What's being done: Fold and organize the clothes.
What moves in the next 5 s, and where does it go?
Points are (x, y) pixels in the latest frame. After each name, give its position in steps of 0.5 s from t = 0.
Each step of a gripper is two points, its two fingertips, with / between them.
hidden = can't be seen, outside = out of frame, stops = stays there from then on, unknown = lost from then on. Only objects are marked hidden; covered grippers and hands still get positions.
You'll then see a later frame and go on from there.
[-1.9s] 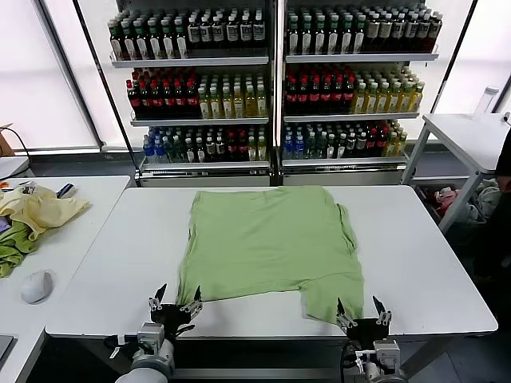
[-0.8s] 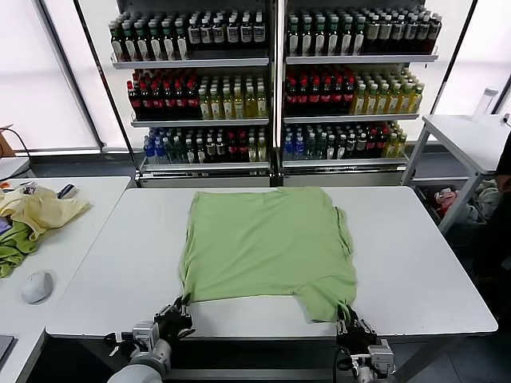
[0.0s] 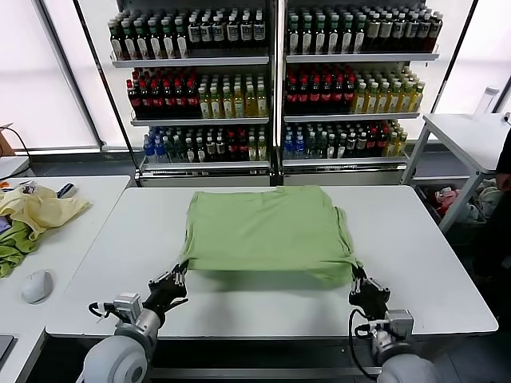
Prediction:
green polo shirt: (270, 234) (269, 228) (269, 229) (269, 229) (269, 229) (269, 229) (269, 231) (269, 248) (268, 267) (268, 274) (268, 274)
robot's left gripper: (185, 264)/(187, 264) (194, 250)/(195, 251) (195, 247)/(197, 247) (186, 246)/(202, 248) (170, 252)/(199, 254) (181, 257)/(193, 257) (187, 261)/(189, 261) (181, 277)/(183, 277) (163, 306)/(172, 305) (138, 304)/(168, 304) (148, 261)/(180, 261)
robot's right gripper: (357, 257)/(354, 258) (350, 244)/(348, 244) (343, 242)/(340, 242) (351, 244)/(335, 247) (373, 256)/(344, 259) (359, 264)/(346, 264) (355, 269)/(353, 269) (364, 286)/(361, 286) (371, 312)/(365, 313) (383, 279)/(356, 283) (358, 232)/(328, 236)

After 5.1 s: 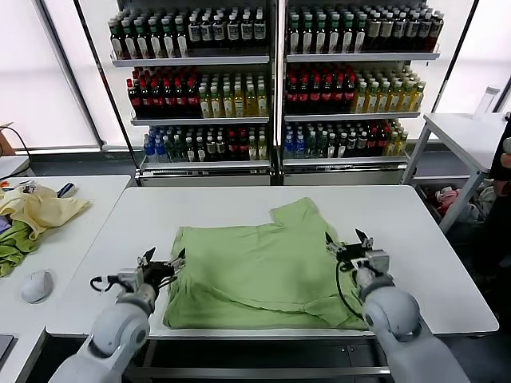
green polo shirt: (268, 274) (268, 274) (268, 274) (266, 273) (265, 272) (265, 271) (265, 273) (265, 285) (264, 289) stops
robot's left gripper: (151, 256)/(182, 256) (162, 232)/(189, 232) (168, 232)/(194, 232) (176, 235)/(194, 235) (186, 235)/(189, 235) (185, 229)/(186, 229) (183, 229)/(185, 229) (183, 250)/(185, 250) (180, 265)/(187, 266) (159, 266)/(186, 268) (166, 278)/(191, 276)
robot's right gripper: (355, 228)/(326, 231) (340, 206)/(314, 208) (331, 207)/(307, 208) (316, 212)/(299, 213) (308, 214)/(305, 214) (314, 205)/(312, 205) (326, 208)/(324, 208) (340, 237)/(338, 237) (341, 258)/(335, 258) (355, 264)/(332, 265) (360, 267)/(330, 268)

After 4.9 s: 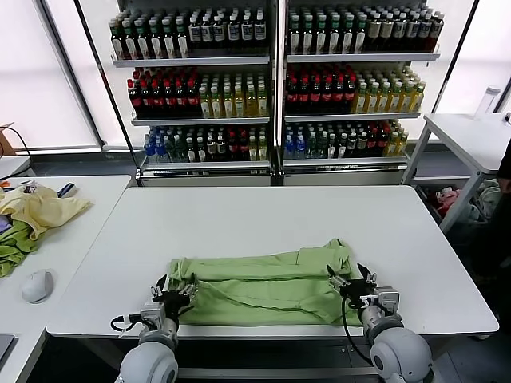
green polo shirt: (263, 289) (259, 288) (227, 285) (185, 278) (205, 279) (211, 279) (216, 280) (220, 280) (221, 280) (221, 280) (213, 278)
robot's left gripper: (164, 276)/(192, 275) (172, 283)/(181, 282) (150, 278)/(153, 277) (96, 244)/(98, 244) (160, 238)/(162, 237) (214, 243)/(217, 242) (239, 252)/(252, 252) (210, 253)/(239, 252) (168, 262)/(197, 260) (174, 274)/(200, 271) (187, 273)/(200, 268)

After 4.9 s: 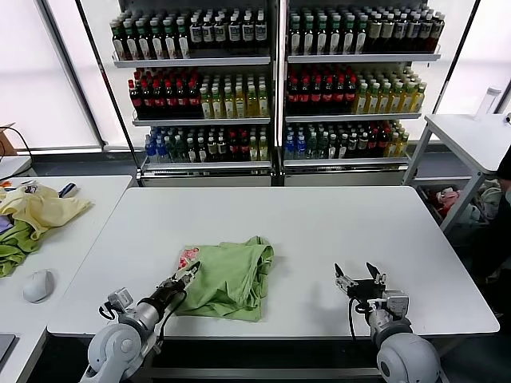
green polo shirt: (221, 280) (182, 268) (144, 257) (118, 247) (152, 248) (199, 251) (219, 251) (219, 251) (219, 251) (237, 247) (266, 240)
robot's left gripper: (185, 274)/(202, 268) (190, 269)/(193, 267) (171, 255)/(172, 254) (99, 220)/(100, 219) (152, 228)/(154, 228) (226, 238)/(229, 238) (256, 232)/(274, 238) (190, 227)/(222, 231) (136, 232)/(172, 233) (123, 234)/(160, 233) (125, 232)/(162, 233)
robot's right gripper: (368, 266)/(337, 267) (369, 266)/(337, 267) (369, 265)/(338, 266) (367, 263)/(336, 264) (367, 264)/(336, 264) (372, 261)/(339, 262) (367, 254)/(336, 255) (319, 243)/(290, 243) (276, 246)/(253, 244) (266, 246)/(258, 246) (292, 231)/(289, 231)

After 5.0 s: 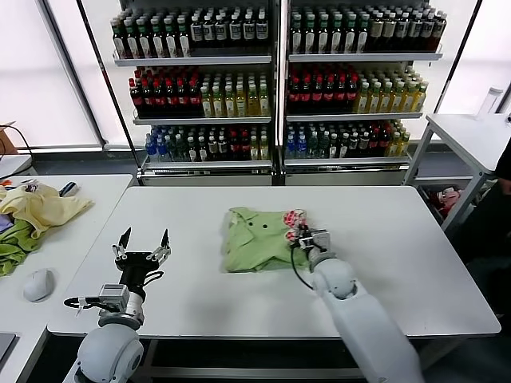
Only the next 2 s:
green polo shirt: (266, 240) (286, 238) (302, 236) stops
robot's left gripper: (125, 232)/(162, 233) (137, 235)/(173, 237) (154, 240)/(190, 243) (166, 243)/(200, 246) (171, 243)/(205, 247)
robot's right gripper: (292, 231)/(289, 231) (338, 214)/(332, 216) (375, 212)/(349, 218) (394, 233)/(360, 238) (403, 241)/(365, 245)

